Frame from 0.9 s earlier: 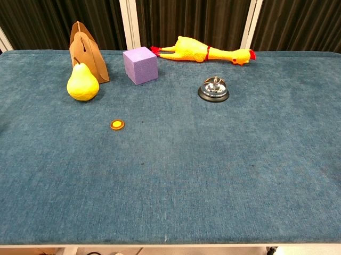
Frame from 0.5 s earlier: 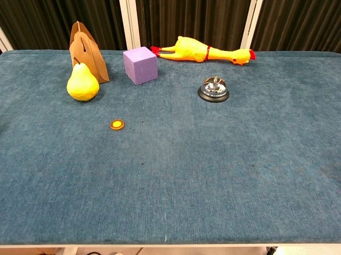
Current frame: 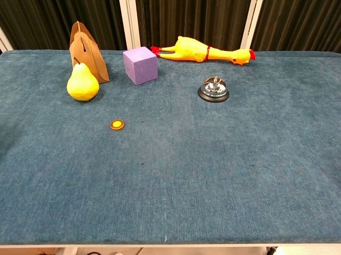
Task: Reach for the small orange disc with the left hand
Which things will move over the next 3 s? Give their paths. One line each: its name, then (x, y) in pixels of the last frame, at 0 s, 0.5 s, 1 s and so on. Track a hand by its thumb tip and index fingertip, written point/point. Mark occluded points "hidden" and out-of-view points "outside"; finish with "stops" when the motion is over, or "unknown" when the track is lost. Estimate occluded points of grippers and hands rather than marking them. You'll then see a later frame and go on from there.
left robot hand: outside (13, 152)/(47, 83) (94, 143)/(124, 91) (118, 135)/(139, 108) (117, 134)/(134, 113) (118, 132)/(130, 117) (113, 130)/(122, 119)

